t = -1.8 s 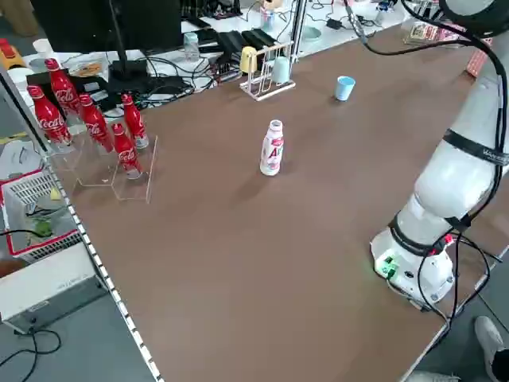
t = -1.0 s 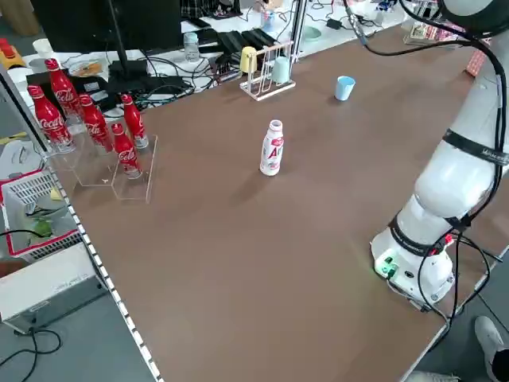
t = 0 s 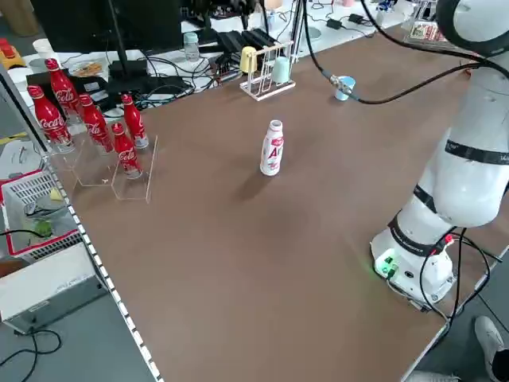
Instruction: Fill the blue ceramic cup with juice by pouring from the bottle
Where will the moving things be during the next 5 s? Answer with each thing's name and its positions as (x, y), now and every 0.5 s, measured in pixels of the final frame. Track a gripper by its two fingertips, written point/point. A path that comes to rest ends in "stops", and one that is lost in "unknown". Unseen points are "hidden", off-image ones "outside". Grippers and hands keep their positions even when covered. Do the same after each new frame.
white and pink drink bottle: (272, 149) (272, 149) (272, 149) (272, 149) (272, 149) (272, 149) (272, 149) (272, 149) (272, 149) (274, 140) (280, 122)
left gripper: (245, 27)/(208, 27) (246, 67)/(212, 61) (248, 105)/(217, 93) (257, 136)/(229, 117) (265, 150)/(239, 129) (273, 152)/(247, 132) (280, 155)/(256, 136) (283, 155)/(261, 138) (281, 152)/(264, 141) (282, 143)/(267, 134) (289, 124)/(273, 116)
right gripper: outside outside outside (394, 68)/(375, 54) (389, 71)/(370, 57) (380, 77)/(362, 63) (372, 83)/(354, 69) (366, 87)/(349, 73) (362, 90)/(345, 75) (358, 93)/(341, 78) (355, 95)/(338, 81)

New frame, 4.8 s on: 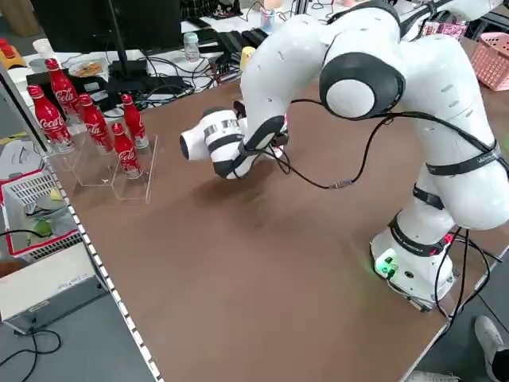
white and pink drink bottle: (276, 127) (285, 113) (295, 99) (303, 88) (309, 83) (315, 78) (319, 76) (321, 76) stops
left gripper: (285, 131)/(269, 122) (294, 115)/(278, 107) (304, 100)/(288, 92) (312, 89)/(296, 82) (318, 84)/(302, 76) (324, 78)/(308, 71) (327, 76)/(312, 69) (330, 75)/(315, 68) stops

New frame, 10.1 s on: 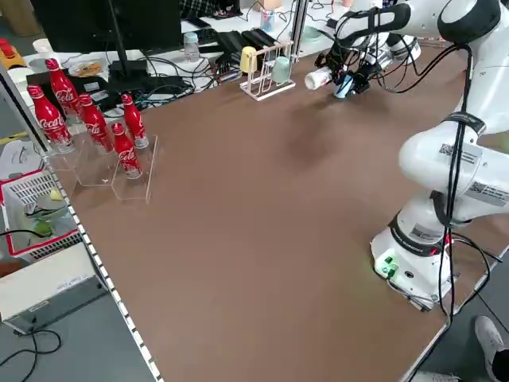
white and pink drink bottle: (327, 75) (327, 72) (326, 70) (326, 68) (321, 57) (305, 57) (290, 63) (275, 75) (259, 90) hidden hidden
left gripper: (334, 80)/(324, 66) (334, 77)/(323, 64) (334, 74)/(322, 62) (334, 71)/(321, 60) (331, 60)/(317, 50) (315, 58)/(299, 50) (299, 65)/(283, 57) (284, 77)/(267, 69) (269, 93)/(251, 85) (262, 112)/(245, 103) (257, 131)/(240, 122)
right gripper: (348, 92)/(338, 83) (348, 92)/(338, 83) (348, 92)/(338, 83) (348, 92)/(338, 83) (352, 95)/(336, 79) (357, 93)/(340, 77) (358, 89)/(343, 74) (358, 86)/(344, 72) outside outside outside

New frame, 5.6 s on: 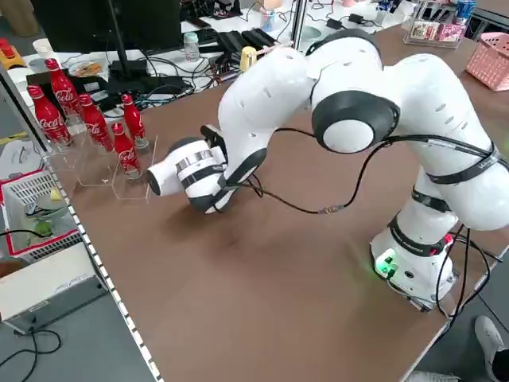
left gripper: (251, 154)/(235, 145) (250, 156)/(234, 146) (248, 158)/(231, 147) (246, 162)/(226, 146) (244, 166)/(220, 145) (240, 167)/(216, 146) (238, 145)/(213, 126) (238, 117)/(211, 100) (237, 89)/(208, 75) (269, 56)/(236, 49) (279, 43)/(245, 38)

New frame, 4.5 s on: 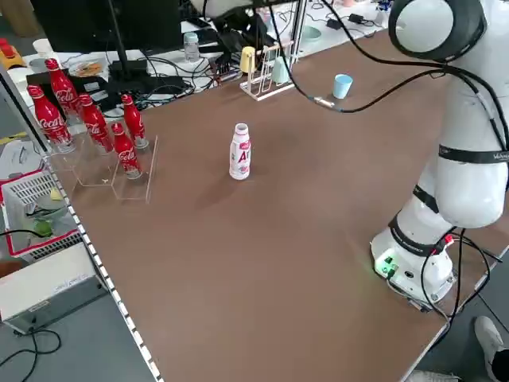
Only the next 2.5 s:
left gripper: (269, 56)/(236, 49) (279, 43)/(245, 38) (289, 30)/(255, 26) (295, 22)/(260, 19) outside outside

